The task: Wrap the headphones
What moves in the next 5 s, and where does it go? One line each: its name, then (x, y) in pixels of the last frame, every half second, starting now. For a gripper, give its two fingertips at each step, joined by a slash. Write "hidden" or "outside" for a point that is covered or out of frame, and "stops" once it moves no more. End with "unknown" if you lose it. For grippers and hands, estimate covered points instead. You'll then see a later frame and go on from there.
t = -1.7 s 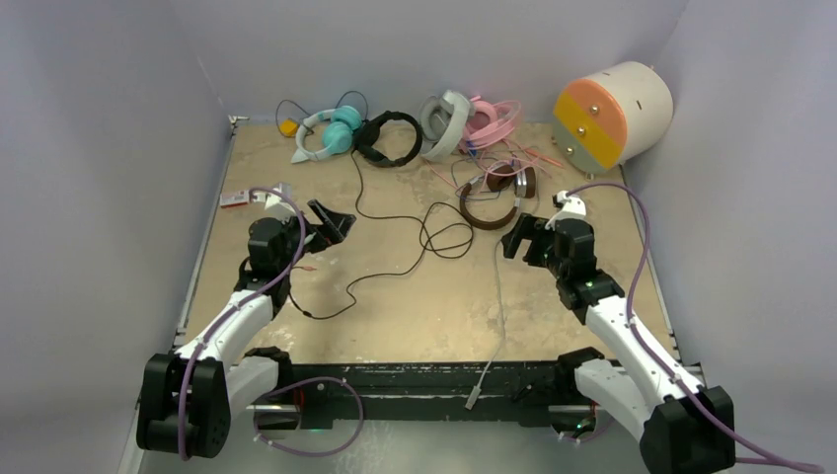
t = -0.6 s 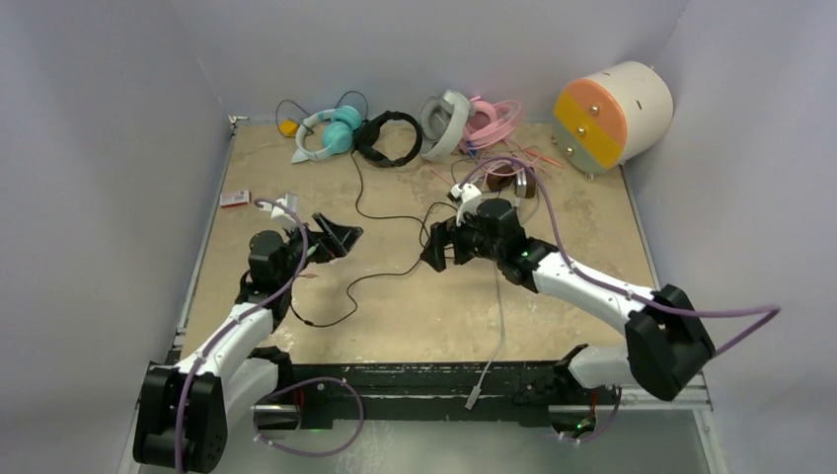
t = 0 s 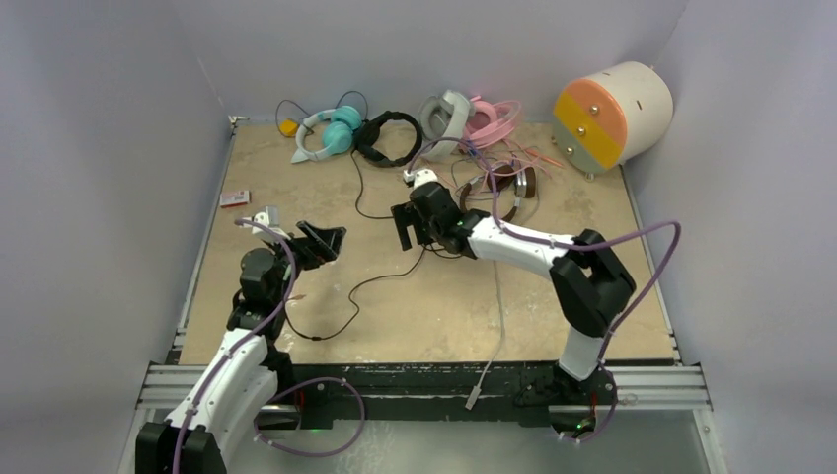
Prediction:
black headphones: (388, 139) (388, 139) (388, 150) (387, 169) (387, 169) (387, 169) (391, 179) (412, 240) (418, 246) stops
black headphone cable: (390, 254) (391, 255) (401, 264) (417, 282) (422, 286) (424, 285) (423, 290) (421, 312) (434, 307) (445, 300) (451, 300)
robot's left gripper: (317, 235)/(342, 229) (311, 242)/(336, 230) (311, 243)/(336, 230) (320, 243)/(345, 234) (329, 248)/(353, 240) (327, 241)/(351, 235) (326, 242)/(351, 236) (334, 249)/(360, 242) (368, 217)/(395, 216) (394, 201)/(420, 212) (401, 218)/(418, 226)
robot's right gripper: (404, 236)/(436, 223) (417, 226)/(442, 220) (458, 262)/(458, 262) (485, 239)/(485, 239) (413, 236)/(439, 224) (382, 219)/(404, 209) (400, 223)/(400, 223) (447, 292)/(453, 289) (449, 278)/(478, 269) (449, 263)/(479, 255) (450, 262)/(480, 255)

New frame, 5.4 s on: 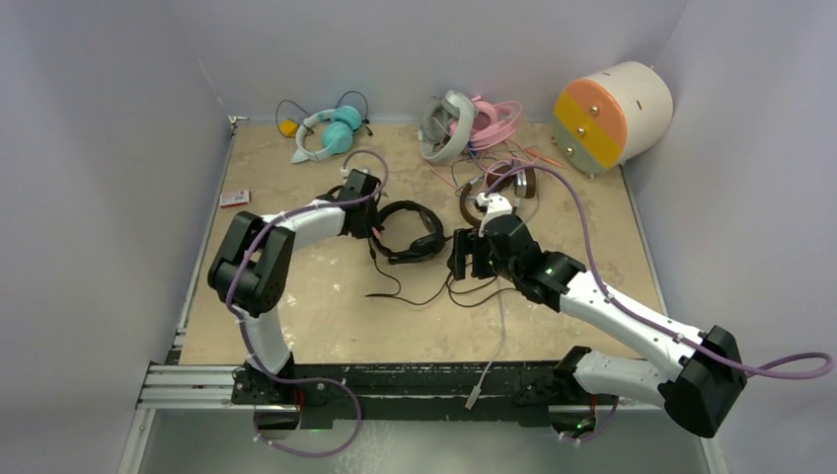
black headphones: (407, 232) (402, 233) (399, 232) (389, 229) (379, 228) (373, 221) (368, 210) (375, 204) (379, 199) (377, 202) (378, 218)
black headphone cable: (434, 280) (430, 280) (433, 279) (439, 274) (444, 275) (448, 270) (455, 261) (452, 260) (452, 260) (450, 259) (452, 252)
robot's left gripper: (375, 234)/(379, 233) (345, 245)/(378, 237) (359, 230)/(372, 229) (348, 231)/(351, 231) (344, 230)/(347, 230) (329, 228)/(331, 227) (331, 223)/(333, 222) (354, 219)/(356, 218) (343, 199)/(345, 198) (348, 195)/(350, 195) (343, 204)/(345, 204)
robot's right gripper: (449, 262)/(479, 255) (447, 263)/(476, 257) (446, 265)/(476, 258) (413, 258)/(437, 240) (363, 252)/(377, 228) (433, 233)/(433, 233) (466, 251)/(490, 250) (445, 241)/(476, 230) (435, 243)/(461, 225) (421, 239)/(434, 223) (442, 215)/(442, 215)

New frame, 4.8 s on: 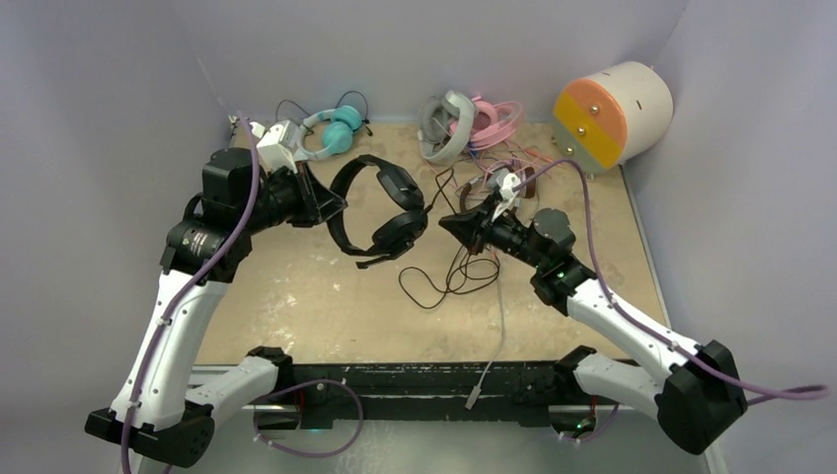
black headphones: (377, 210) (382, 235) (401, 258) (411, 233) (404, 169) (367, 132) (350, 128) (348, 160) (365, 204) (393, 233) (402, 264)
black headphone cable: (451, 257) (452, 244) (454, 249) (452, 262) (440, 268) (417, 266) (408, 271) (416, 281) (426, 288) (428, 281) (429, 275)
robot's left gripper: (344, 202)/(346, 202) (353, 221)/(355, 222) (388, 239)/(389, 240) (402, 218)/(403, 219) (393, 179)/(394, 178) (335, 151)/(337, 149) (324, 159)/(325, 157) (319, 197)/(320, 195) (330, 215)/(332, 214) (349, 228)/(351, 229) (369, 246)/(372, 247)
robot's right gripper: (440, 219)/(440, 219) (444, 176)/(444, 176) (417, 172)/(417, 172) (408, 199)/(413, 194) (392, 232)/(393, 231) (371, 275)/(371, 275) (358, 281)/(358, 281) (356, 270)/(356, 270) (392, 237)/(392, 237) (422, 203)/(422, 203) (438, 199)/(439, 198)

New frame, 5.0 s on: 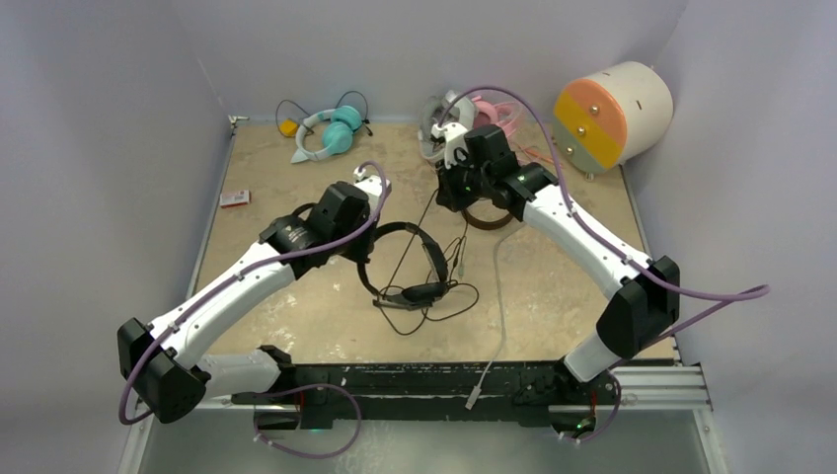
black headphones: (403, 266) (408, 253) (423, 239) (430, 211) (430, 219) (424, 235) (419, 232) (414, 229) (395, 185) (379, 166) (378, 181)
black headphone cable: (429, 275) (426, 278) (425, 284) (425, 287) (426, 286) (427, 285) (429, 284) (430, 283) (424, 283) (413, 291) (414, 298)
robot's left gripper: (370, 247)/(372, 248) (372, 235)/(375, 236) (392, 227)/(394, 227) (399, 204)/(401, 203) (397, 205)/(399, 205) (386, 239)/(388, 239) (375, 236)/(377, 236) (376, 223)/(378, 223) (363, 189)/(366, 188) (340, 178)/(342, 176) (329, 191)/(332, 189)
robot's right gripper: (438, 199)/(440, 198) (432, 209)/(433, 208) (419, 218)/(422, 215) (401, 224)/(410, 216) (388, 239)/(395, 231) (430, 174)/(430, 174) (462, 179)/(462, 179) (434, 218)/(434, 218) (389, 266)/(389, 265) (375, 286)/(375, 286) (369, 269)/(369, 269)

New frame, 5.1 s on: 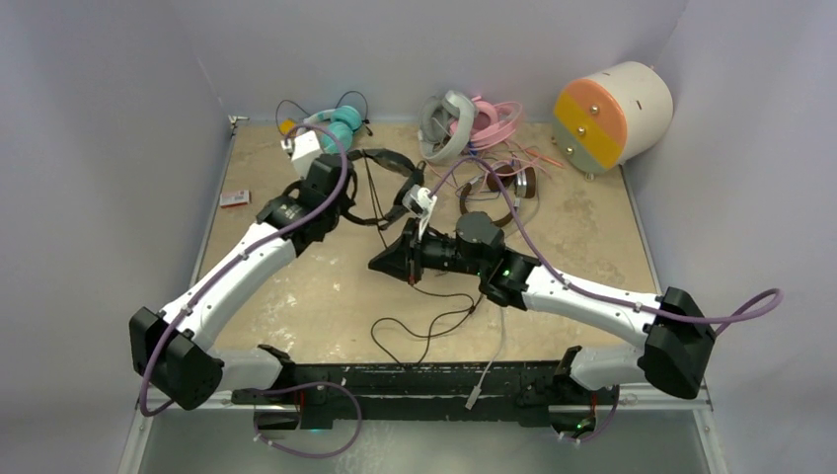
black headphones: (379, 187) (381, 215) (391, 245) (399, 252) (405, 254) (417, 252) (423, 233) (417, 200) (399, 160) (376, 178) (359, 199)
black headphone cable: (415, 300) (423, 301) (427, 299) (428, 297) (429, 294) (425, 293) (426, 288) (425, 275) (412, 272) (405, 282) (407, 292)
robot's left gripper: (334, 196)/(337, 195) (349, 205)/(352, 205) (358, 224)/(361, 225) (366, 232)/(368, 234) (374, 230)/(376, 232) (387, 227)/(390, 228) (388, 216)/(390, 217) (373, 192)/(376, 191) (357, 171)/(360, 170) (334, 180)/(336, 179) (315, 213)/(317, 212)
robot's right gripper: (368, 265)/(368, 265) (392, 235)/(392, 235) (417, 230)/(418, 230) (435, 217)/(436, 217) (442, 218)/(444, 217) (428, 219)/(432, 218) (421, 223)/(429, 218) (411, 252)/(413, 250) (387, 284)/(387, 284) (367, 291)/(367, 291) (353, 270)/(353, 270)

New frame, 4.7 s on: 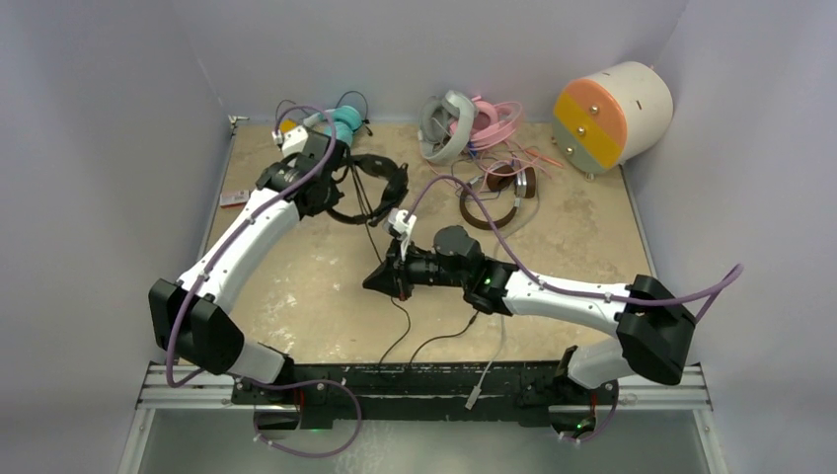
black headphones: (365, 189) (353, 209) (375, 227) (383, 235) (394, 244) (413, 231) (423, 200) (417, 183) (396, 178) (375, 173) (372, 183)
black headphone cable: (402, 288) (412, 295) (419, 286) (433, 271) (437, 266) (439, 265) (440, 251) (441, 248) (424, 248) (408, 249) (408, 256)
robot's left gripper: (322, 201)/(325, 200) (311, 209)/(314, 209) (335, 212)/(338, 213) (344, 217)/(346, 218) (359, 230)/(362, 231) (380, 222)/(383, 222) (391, 200)/(393, 200) (381, 185)/(383, 184) (350, 170)/(352, 169) (331, 180)/(334, 179) (332, 199)/(334, 198)
robot's right gripper: (362, 284)/(362, 284) (352, 249)/(352, 249) (400, 223)/(400, 223) (430, 202)/(432, 201) (442, 198)/(444, 197) (432, 219)/(434, 218) (422, 215)/(431, 210) (409, 229)/(417, 225) (399, 266)/(399, 266) (376, 288)/(376, 288) (366, 271)/(366, 271)

